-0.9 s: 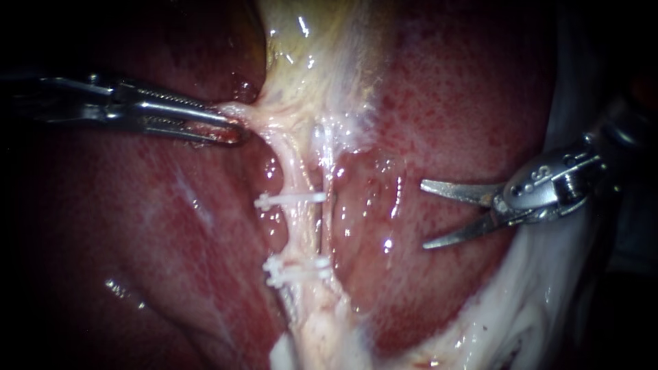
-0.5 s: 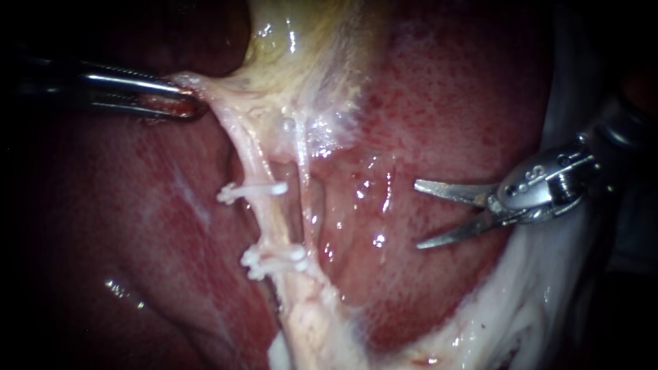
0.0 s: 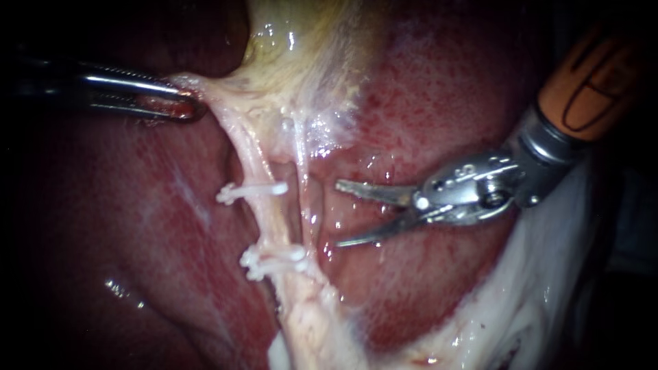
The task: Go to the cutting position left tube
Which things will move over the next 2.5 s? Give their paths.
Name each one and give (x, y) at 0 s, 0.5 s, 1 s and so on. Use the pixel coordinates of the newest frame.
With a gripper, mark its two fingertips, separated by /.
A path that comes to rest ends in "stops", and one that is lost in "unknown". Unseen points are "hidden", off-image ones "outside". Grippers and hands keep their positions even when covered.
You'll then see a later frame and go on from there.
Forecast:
left gripper: (204, 100)/(199, 112) (208, 102)/(204, 114) (212, 103)/(207, 115) stops
right gripper: (336, 184)/(335, 245) (285, 197)/(287, 247) (278, 202)/(282, 248) (239, 210)/(247, 253) (213, 215)/(224, 258) (206, 215)/(218, 259)

